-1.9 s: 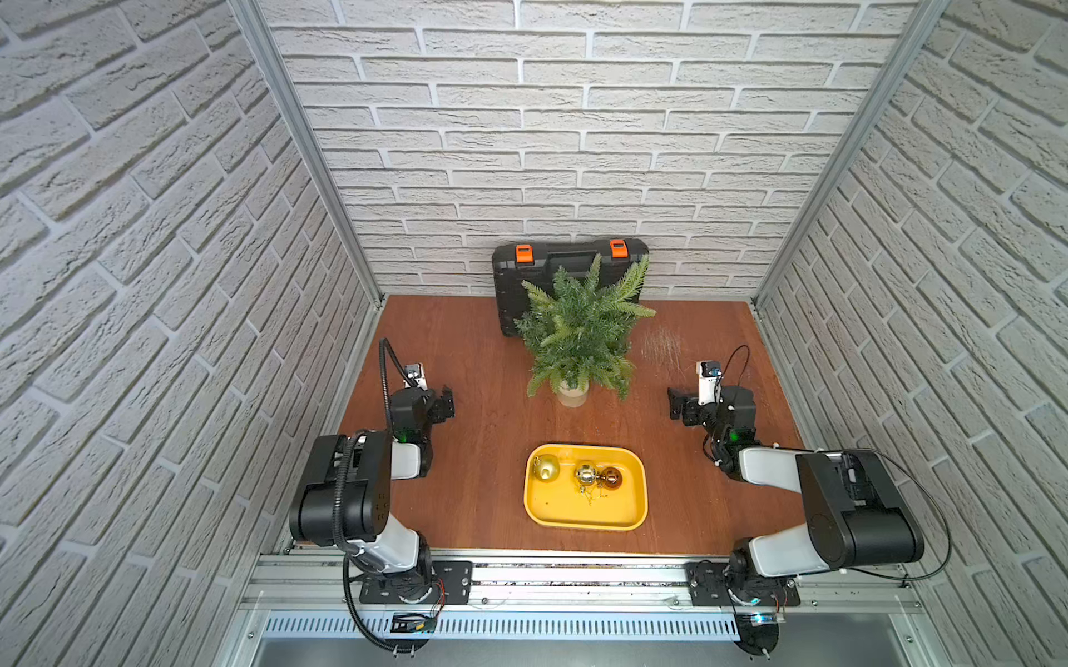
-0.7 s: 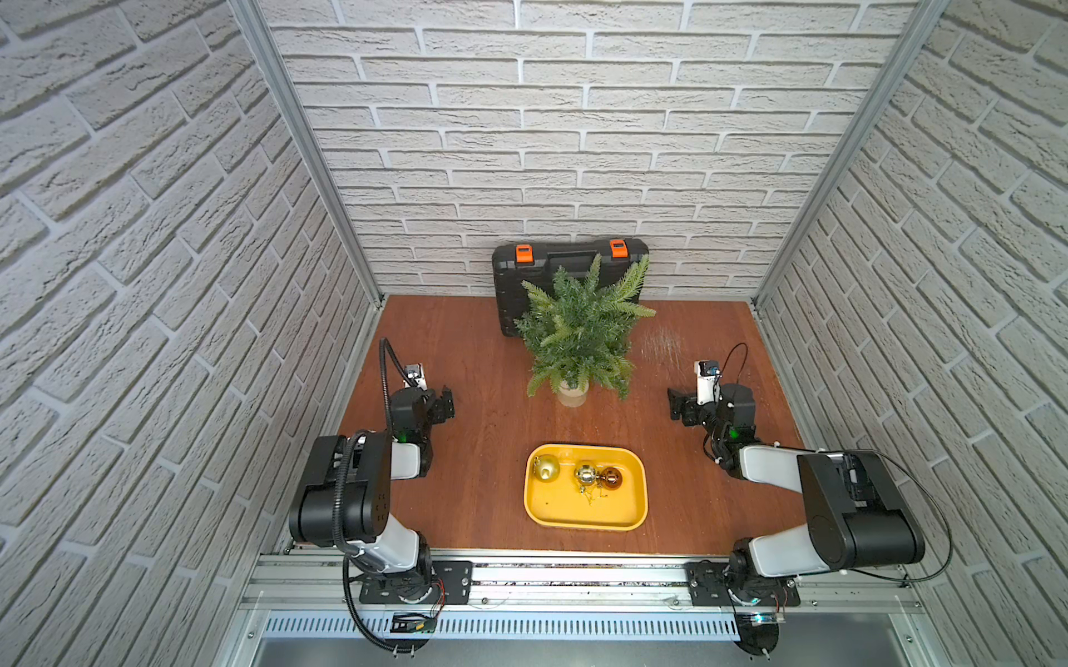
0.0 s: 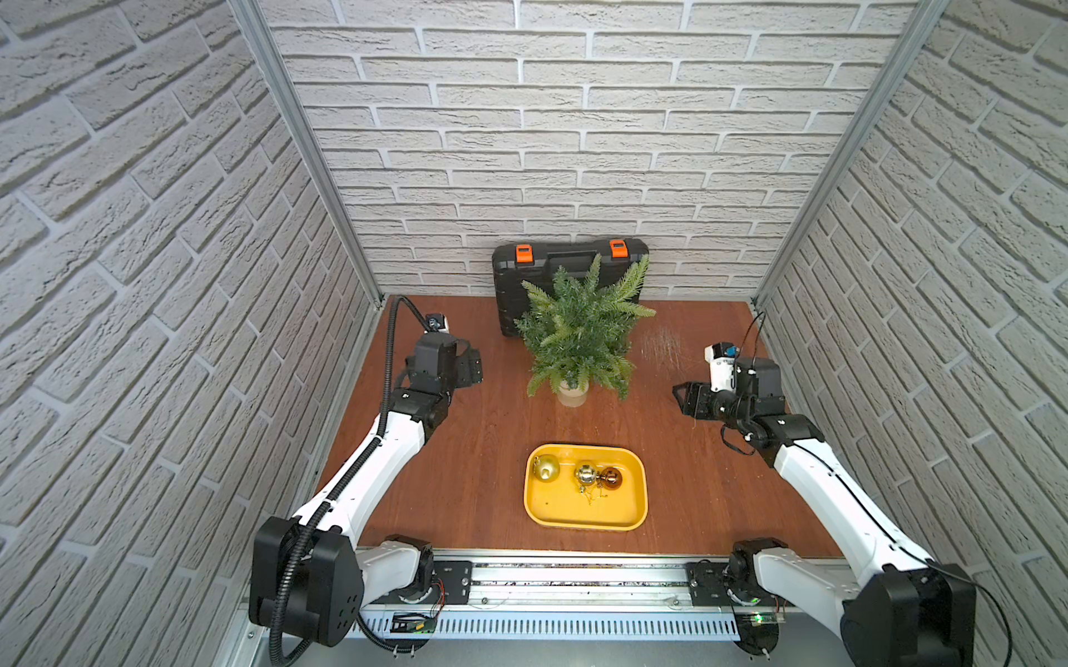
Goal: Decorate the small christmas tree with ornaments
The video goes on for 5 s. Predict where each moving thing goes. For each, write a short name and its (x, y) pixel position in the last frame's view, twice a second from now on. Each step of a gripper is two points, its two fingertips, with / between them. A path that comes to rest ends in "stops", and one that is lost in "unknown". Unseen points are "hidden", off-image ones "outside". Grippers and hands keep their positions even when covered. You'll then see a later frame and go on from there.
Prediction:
robot's left gripper: (427, 359)/(471, 354) (425, 379)/(467, 371) (407, 383)/(448, 371) (407, 384)/(449, 371) (408, 384)/(449, 371) (408, 384)/(449, 371) (410, 384)/(450, 372) (410, 384)/(450, 372) (411, 385)/(451, 372) (413, 384)/(453, 372) (433, 373)/(473, 368)
robot's right gripper: (672, 390)/(697, 392) (639, 464)/(663, 461) (611, 478)/(639, 471) (599, 468)/(625, 469) (605, 476)/(630, 479) (599, 479)/(624, 482) (598, 479)/(622, 481) (597, 475)/(620, 478) (600, 475)/(621, 476) (620, 451)/(643, 452) (658, 400)/(682, 401)

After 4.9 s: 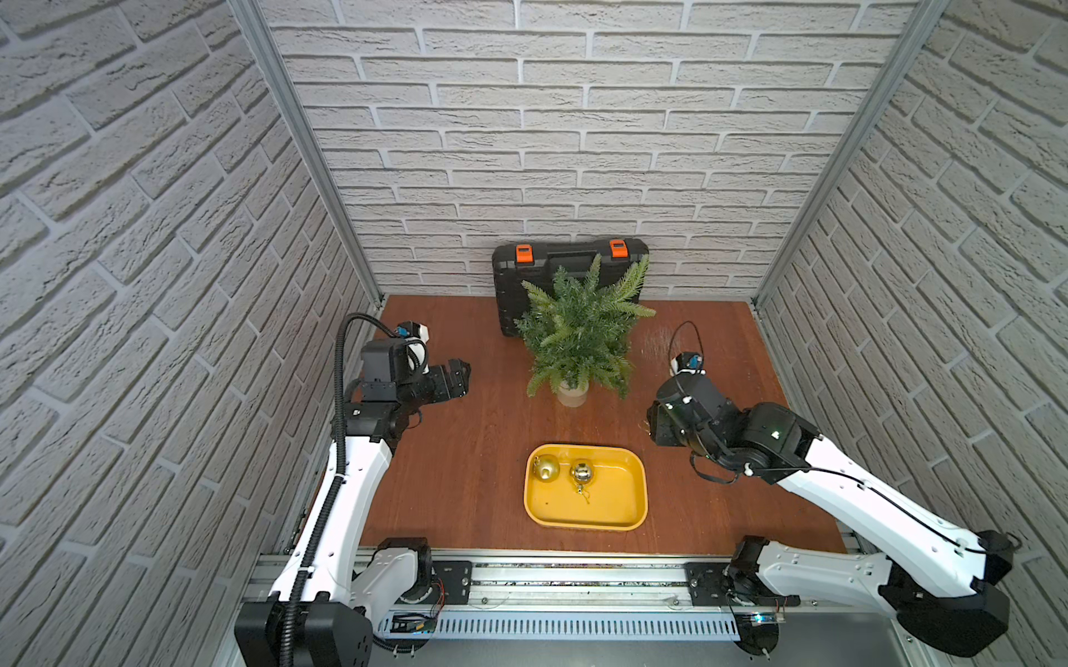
copper ball ornament: hidden (669, 359) (657, 310) (643, 285) (644, 268) (640, 267) (641, 270) (643, 273) (637, 280) (636, 286) (641, 295)
robot's right gripper: (650, 413)/(674, 414) (660, 352)/(684, 352) (645, 306)/(668, 304) (628, 279)/(651, 277) (631, 260)/(655, 259) (630, 260)/(653, 259) (627, 264)/(651, 263) (629, 271)/(652, 269) (625, 277)/(648, 275) (621, 281)/(642, 279) (627, 290)/(649, 288)

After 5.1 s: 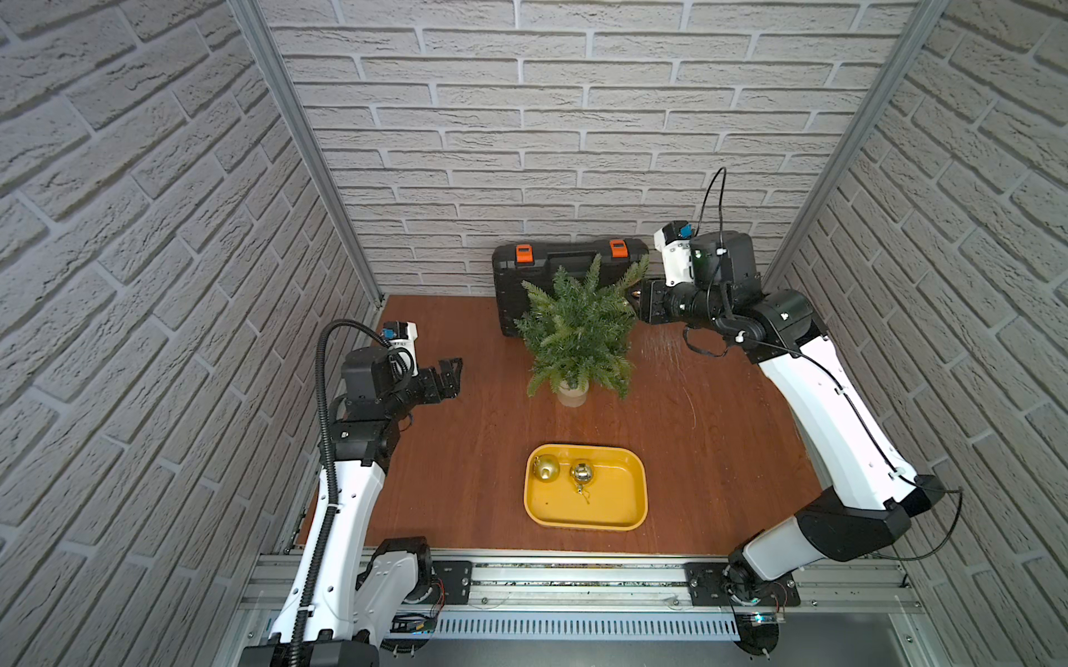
copper ball ornament: (643, 297) (627, 328) stops
robot's left gripper: (419, 365)/(460, 362) (419, 365)/(460, 362) (422, 365)/(463, 362) (449, 383)/(491, 386) (436, 386)/(480, 387) (428, 386)/(471, 385) stops
robot's right gripper: (628, 292)/(650, 290) (627, 297)/(659, 295) (648, 315)/(682, 313) (660, 404)/(689, 401) (598, 468)/(627, 464) (571, 474)/(602, 471) (568, 477)/(596, 474) (568, 477)/(594, 475) (568, 478)/(594, 475) (569, 478)/(594, 476) (582, 463)/(607, 460)

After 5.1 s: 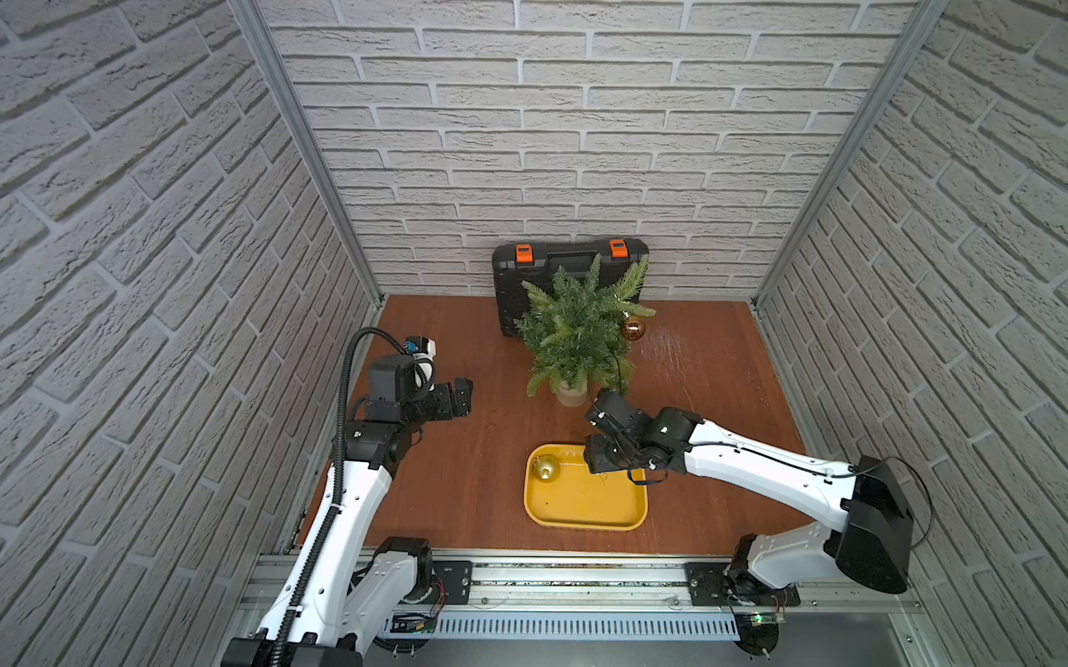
shiny pale gold ball ornament: hidden (626, 419) (633, 360) (619, 298) (603, 267) (604, 258) (589, 265) (584, 268) (584, 274) (591, 282) (593, 299)
robot's right gripper: (586, 457)/(611, 454) (611, 425)/(638, 419) (623, 369)/(652, 360) (602, 302)/(632, 294) (587, 271)/(616, 263) (589, 265)/(618, 257) (574, 271)/(602, 262) (570, 276)/(596, 266) (568, 280)/(594, 270) (578, 290)/(604, 280) (582, 301)/(608, 291)

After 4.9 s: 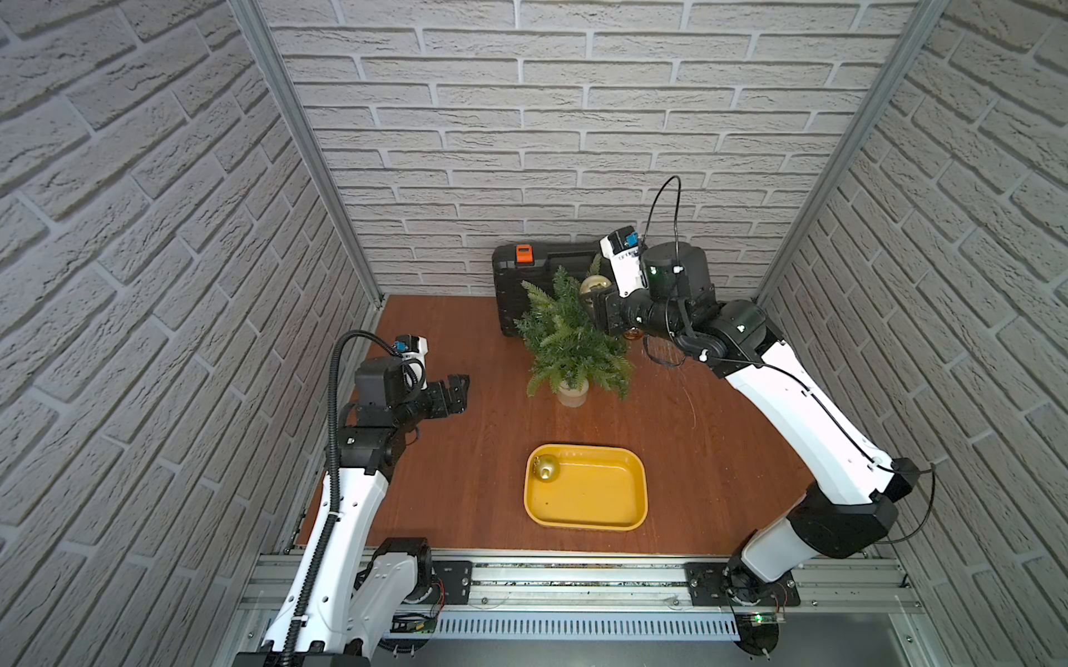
shiny pale gold ball ornament: (596, 290) (582, 335) (583, 344) stops
matte gold ball ornament: (546, 469) (546, 469) (546, 469) (546, 469) hidden hidden hidden hidden hidden hidden (614, 475)
robot's left gripper: (426, 383)/(468, 379) (426, 383)/(467, 379) (440, 386)/(482, 386) (507, 426)/(547, 438) (532, 456)/(562, 455) (540, 470)/(570, 461) (537, 478)/(564, 465) (537, 477)/(563, 463) (553, 464)/(578, 458) (572, 470)/(600, 485) (565, 461)/(592, 483)
robot's right gripper: (581, 299)/(607, 289) (582, 304)/(615, 292) (607, 312)/(641, 302) (650, 351)/(683, 347) (643, 359)/(674, 354) (639, 365)/(668, 359) (641, 366)/(669, 360) (641, 366)/(669, 360) (640, 368)/(668, 361) (643, 373)/(671, 367) (645, 378)/(673, 372)

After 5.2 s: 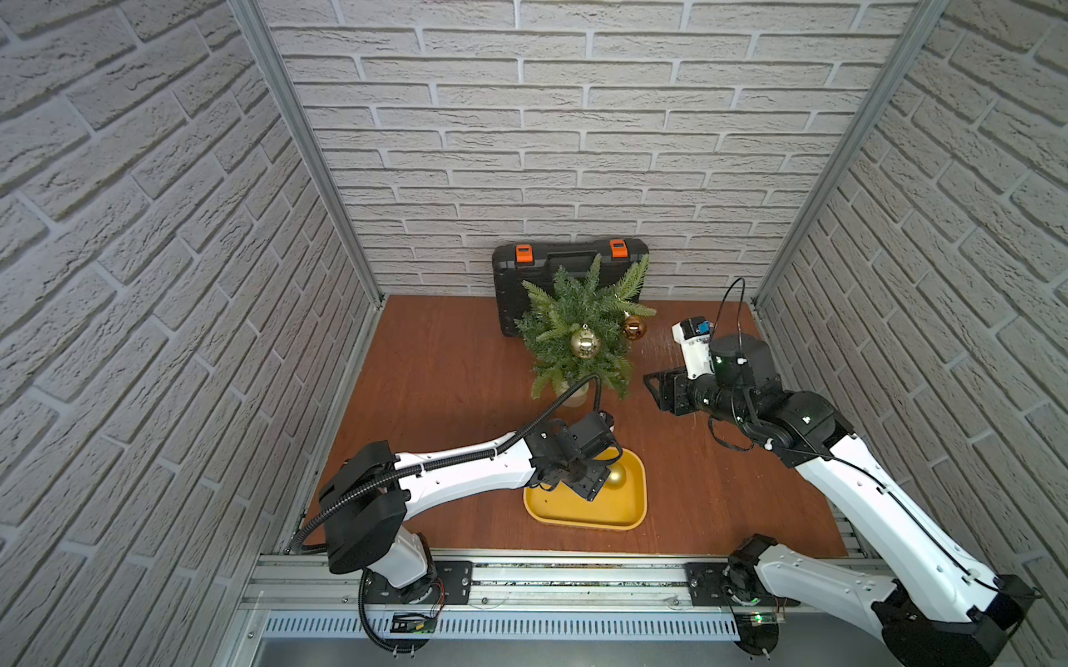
matte gold ball ornament: (614, 475) hidden hidden hidden hidden hidden hidden hidden (525, 408) (519, 366) (524, 326)
robot's left gripper: (575, 462)/(601, 482) (599, 474)/(624, 495) (614, 467)/(641, 480) (603, 471)/(629, 481) (585, 475)/(612, 483) (583, 472)/(611, 480) (589, 474)/(613, 485) (578, 459)/(599, 481) (507, 402)/(527, 422) (514, 361)/(530, 382) (517, 318)/(535, 339)

